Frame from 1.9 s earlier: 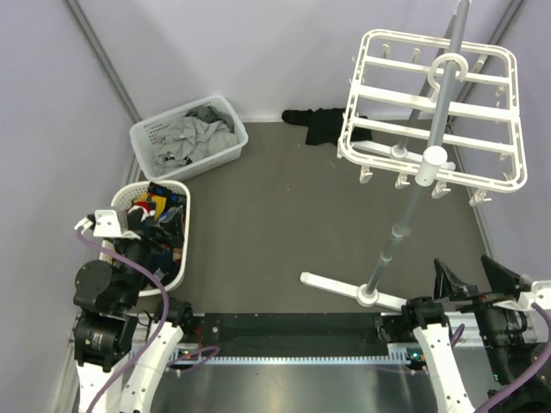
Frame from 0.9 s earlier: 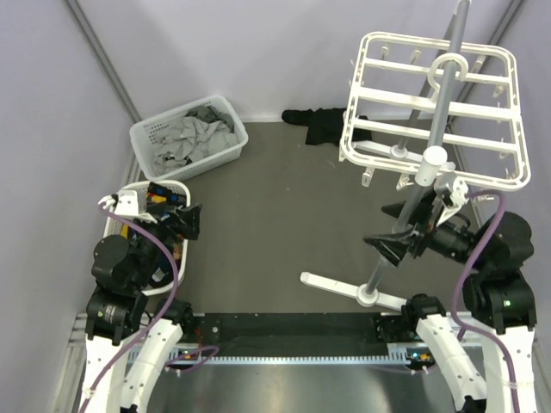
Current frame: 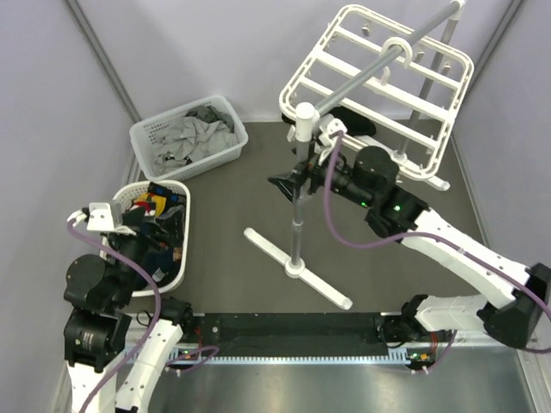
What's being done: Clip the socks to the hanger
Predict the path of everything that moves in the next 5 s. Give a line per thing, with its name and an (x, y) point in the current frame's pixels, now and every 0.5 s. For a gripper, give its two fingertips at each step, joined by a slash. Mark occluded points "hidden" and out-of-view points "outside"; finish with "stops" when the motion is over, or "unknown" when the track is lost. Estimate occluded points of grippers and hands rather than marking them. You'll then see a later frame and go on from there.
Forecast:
grey and white drying stand: (354, 154) (330, 133) (323, 129) stops
white clip hanger: (379, 90) (369, 83) (356, 83) (353, 85) (351, 84) (366, 83) stops
robot's left gripper: (145, 204)/(181, 204) (132, 218)/(170, 218) (124, 224)/(163, 224) (129, 225)/(167, 224) (137, 223)/(173, 220) (162, 215)/(195, 215) (205, 194)/(232, 201) (221, 172)/(244, 185) (253, 171)/(276, 185) (290, 161)/(314, 178) (309, 149)/(329, 167)
robot's right gripper: (270, 177)/(291, 152) (232, 123)/(262, 106) (214, 107)/(245, 91) (232, 137)/(262, 115) (256, 219)/(269, 189) (309, 274)/(319, 246) (360, 249)/(380, 223) (322, 205)/(350, 185) (322, 193)/(353, 173) (335, 190)/(366, 168) (340, 191)/(371, 169)

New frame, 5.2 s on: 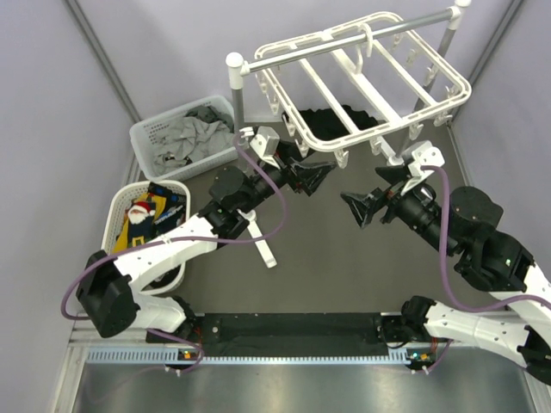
white clip hanger: (362, 83) (362, 83) (361, 83) (360, 83) (360, 83) (367, 83) (374, 82) (376, 81) (382, 80) stops
robot's left gripper: (318, 146)/(335, 163) (323, 150)/(333, 160) (331, 154)/(343, 169) (343, 155)/(350, 164) (347, 160)/(351, 164) (344, 163)/(347, 167) (343, 165)/(347, 169) (343, 161)/(347, 165) (346, 165)/(350, 169) (337, 171)/(347, 181) (262, 167)/(292, 178)
robot's right gripper: (341, 191)/(372, 169) (340, 192)/(371, 169) (337, 194)/(366, 170) (337, 194)/(366, 170) (331, 187)/(360, 166) (326, 176)/(352, 160) (330, 159)/(353, 148) (329, 155)/(347, 147) (332, 151)/(342, 147) (336, 152)/(338, 151) (337, 154)/(338, 153)

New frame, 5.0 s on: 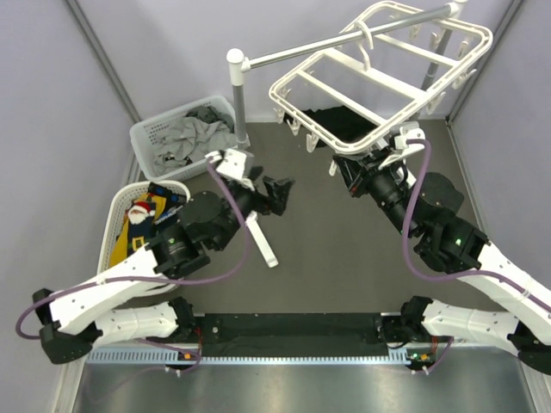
navy Santa sock: (141, 225) (141, 225) (143, 229) (145, 229) (145, 225) (149, 205) (190, 187) (253, 201) (304, 202) (312, 192) (316, 189)
robot's left gripper: (262, 167)/(291, 178) (163, 187)/(190, 180) (140, 203)/(159, 194) (139, 217)/(146, 212) (142, 207)/(142, 207) (142, 181)/(142, 181) (189, 166)/(189, 166) (260, 191)/(260, 191) (307, 189)/(307, 189) (313, 180)/(313, 180) (317, 178)/(317, 178)

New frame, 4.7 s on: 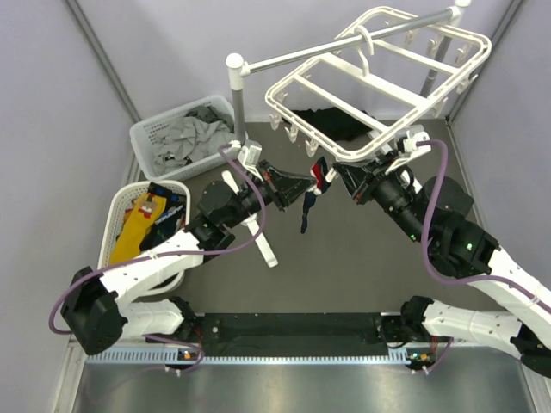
white clip hanger: (376, 83) (376, 83) (377, 83) (358, 83) (349, 83) (357, 80) (357, 80) (356, 80) (358, 80) (363, 81) (353, 79)
navy Santa sock: (314, 190) (317, 188) (320, 190) (322, 194) (335, 190) (337, 193) (333, 188) (329, 194) (334, 191) (339, 192) (335, 197)
robot's left gripper: (315, 179)/(315, 179) (318, 178)/(318, 178) (321, 176)/(321, 176) (328, 180)/(328, 180) (317, 172)/(327, 183) (316, 150)/(336, 168) (303, 135)/(327, 150) (306, 134)/(321, 144) (316, 143)/(321, 147) (324, 153)/(329, 157) (324, 151)/(329, 155)
robot's right gripper: (336, 162)/(338, 162) (336, 162)/(338, 161) (335, 162)/(337, 162) (326, 171)/(341, 164) (331, 168)/(350, 161) (336, 167)/(359, 158) (342, 166)/(365, 157) (347, 164)/(371, 156) (346, 170)/(369, 159) (336, 175)/(353, 157) (311, 178)/(326, 165)

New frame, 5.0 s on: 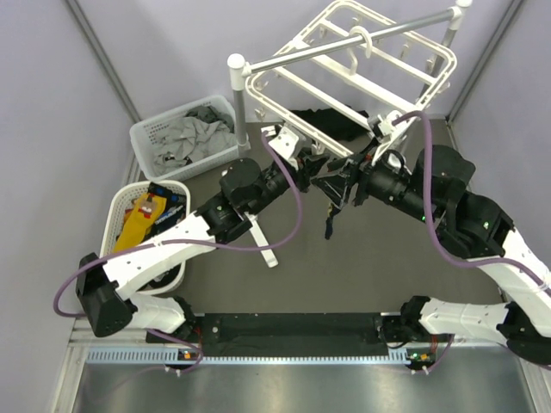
white clip hanger: (352, 78) (347, 73) (335, 70) (330, 68) (316, 65) (331, 68) (341, 71) (340, 72) (341, 73) (341, 77) (342, 78)
navy Santa sock: (334, 198) (339, 191) (340, 197) (350, 190) (345, 183) (352, 185) (361, 186) (366, 186) (368, 188) stops
robot's left gripper: (324, 151)/(328, 155) (320, 155)/(324, 159) (322, 158)/(326, 162) (326, 160)/(331, 164) (329, 160)/(333, 164) (325, 161)/(337, 173) (282, 165)/(308, 183) (205, 189)/(236, 193) (153, 211)/(178, 202) (154, 224)/(175, 210) (153, 232)/(168, 222)
robot's right gripper: (312, 177)/(327, 165) (316, 163)/(330, 157) (316, 155)/(329, 152) (316, 154)/(330, 154) (317, 148)/(328, 149) (329, 145)/(330, 145) (337, 145)/(338, 146) (340, 149)/(341, 149) (344, 150)/(346, 150) (350, 153)/(351, 153) (352, 156)/(353, 156)

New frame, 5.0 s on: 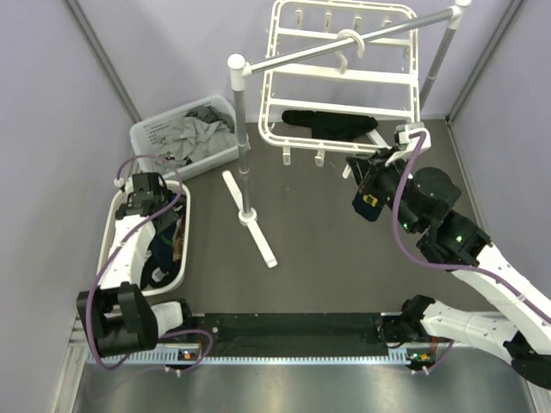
navy sock: (161, 245) (161, 241) (161, 235) (160, 231) (159, 229) (160, 225) (160, 219) (164, 216) (178, 202) (210, 192) (280, 203)
robot's left gripper: (152, 232)/(168, 221) (163, 229)/(163, 229) (155, 215)/(155, 215) (144, 171)/(144, 171) (154, 215)/(156, 214) (138, 211)/(160, 198) (146, 200)/(167, 193) (150, 205)/(157, 203) (165, 187)/(165, 187) (199, 166)/(199, 166) (273, 181)/(273, 181)

